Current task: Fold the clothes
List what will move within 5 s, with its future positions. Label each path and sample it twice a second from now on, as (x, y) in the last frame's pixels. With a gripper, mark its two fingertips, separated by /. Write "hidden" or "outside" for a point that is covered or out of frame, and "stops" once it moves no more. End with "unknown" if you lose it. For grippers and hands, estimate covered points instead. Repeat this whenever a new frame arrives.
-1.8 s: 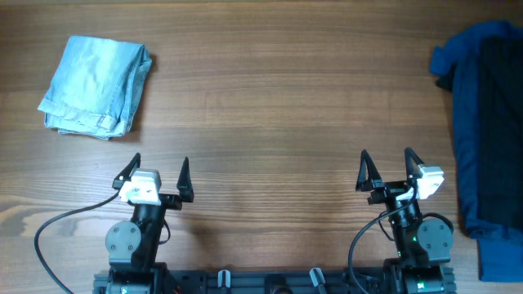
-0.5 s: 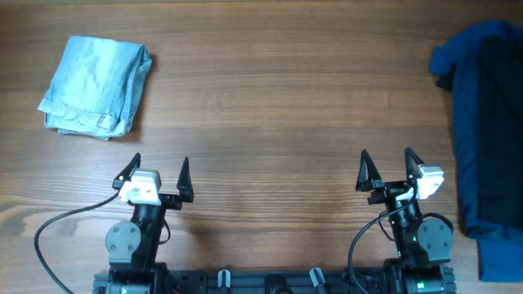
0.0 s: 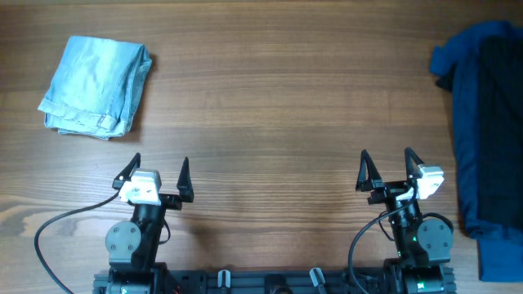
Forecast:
robot's right gripper: (365, 152)/(405, 148) (365, 152)/(405, 148) (365, 152)/(405, 148) (365, 152)/(405, 148) (365, 152)/(405, 148) (365, 152)/(405, 148) (365, 152)/(405, 148) (365, 152)/(405, 148) (366, 151)/(406, 148) (387, 144)/(430, 140) (415, 62)/(472, 63)

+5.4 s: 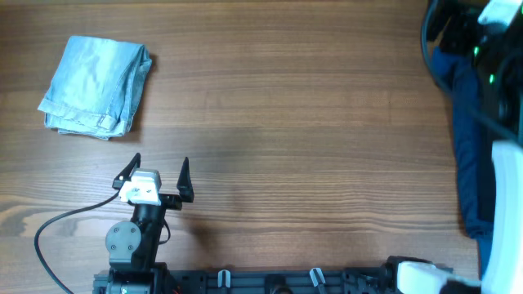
black shorts: (503, 133) (503, 133) (503, 133) (503, 133) (503, 133) (503, 133) (503, 133) (508, 131) (511, 129) (513, 127) (471, 124)
robot's right gripper: outside/(491, 4) (477, 9)/(521, 10) (481, 33)/(519, 36) (470, 45)/(505, 47) (489, 52)/(521, 56) (488, 57)/(512, 60) (498, 59)/(509, 60) (517, 49)/(518, 49) (516, 44)/(516, 44) (518, 41)/(518, 41) (465, 2)/(465, 2)

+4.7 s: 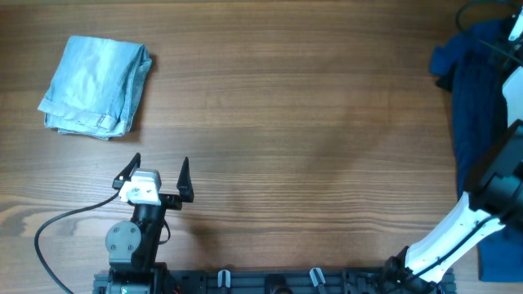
black shorts: (515, 125) (441, 124) (368, 122) (294, 121) stops
robot's left gripper: (139, 154)/(184, 158) (139, 154)/(184, 158) (139, 154)/(184, 158) (139, 154)/(184, 158) (139, 154)/(184, 158) (139, 154)/(183, 157) (146, 149)/(191, 156) (150, 102)/(192, 106) (175, 128)/(182, 128) (166, 138)/(199, 125) (181, 130)/(205, 110)
robot's right gripper: (519, 36)/(519, 36) (380, 14)/(380, 13) (224, 91)/(225, 91) (205, 114)/(206, 113) (200, 102)/(227, 88) (294, 85)/(327, 79) (325, 90)/(361, 89) (326, 90)/(362, 89) (325, 90)/(363, 89) (337, 90)/(371, 86) (371, 69)/(403, 61)

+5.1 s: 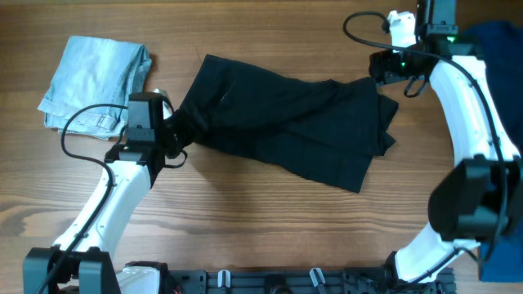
black shorts: (291, 121) (291, 121) (291, 121) (291, 121) (291, 121) (291, 120) (292, 119) (293, 114) (292, 107) (291, 98) (291, 98)
robot's left gripper: (186, 131)/(209, 111) (187, 131)/(211, 111) (190, 135)/(213, 111) (190, 134)/(212, 110) (191, 133)/(212, 111) (192, 131)/(211, 111) (200, 109)/(200, 109) (200, 63)/(200, 63) (213, 32)/(213, 32) outside (226, 16)/(226, 16)
robot's right gripper: (371, 70)/(402, 62) (355, 87)/(381, 78) (352, 80)/(377, 71) (351, 86)/(374, 77) (348, 89)/(374, 80) (360, 86)/(362, 85) (357, 83)/(357, 83) (380, 55)/(381, 55) (387, 48)/(387, 48) (396, 34)/(396, 34) (400, 30)/(400, 30)

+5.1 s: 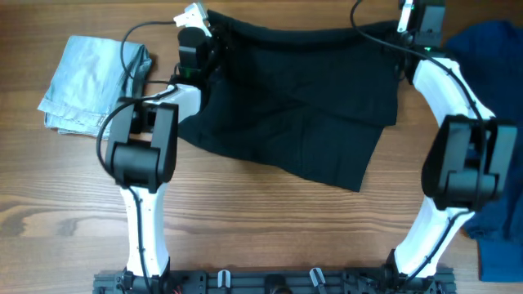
robot's left gripper: (227, 19)/(228, 19) (210, 2)/outside (161, 63)/(178, 55) (179, 99)/(179, 99) (191, 111)/(191, 111) (193, 125)/(194, 125) (201, 150)/(201, 150) (197, 156)/(201, 156) (168, 144)/(198, 137) (162, 152)/(191, 143) (162, 150)/(192, 141)
robot's right gripper: (397, 34)/(398, 34) (396, 31)/(425, 33) (373, 90)/(394, 95) (358, 140)/(358, 141) (341, 153)/(342, 153) (342, 161)/(343, 162) (340, 179)/(340, 179) (347, 182)/(347, 183) (351, 177)/(380, 189) (351, 182)/(375, 195) (353, 181)/(370, 193)

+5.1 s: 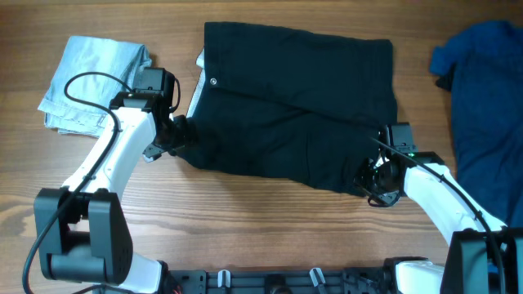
black shorts: (293, 106) (293, 106) (293, 106) (293, 106) (291, 102) (268, 91) (238, 91) (239, 107) (241, 124) (250, 125) (261, 122)
robot's left gripper: (161, 151)/(192, 141) (161, 151)/(192, 141) (164, 154)/(195, 143) (173, 156)/(191, 147) (183, 150)/(183, 150) (156, 74)/(156, 74) outside outside (66, 33)/(66, 33) (75, 73)/(75, 73) (74, 58)/(74, 58)
robot's right gripper: (357, 184)/(366, 190) (360, 186)/(360, 187) (360, 186)/(360, 186) (360, 186)/(360, 186) (360, 182)/(360, 182) (377, 117)/(377, 117) (418, 61)/(418, 61) (468, 54)/(468, 54) outside outside outside

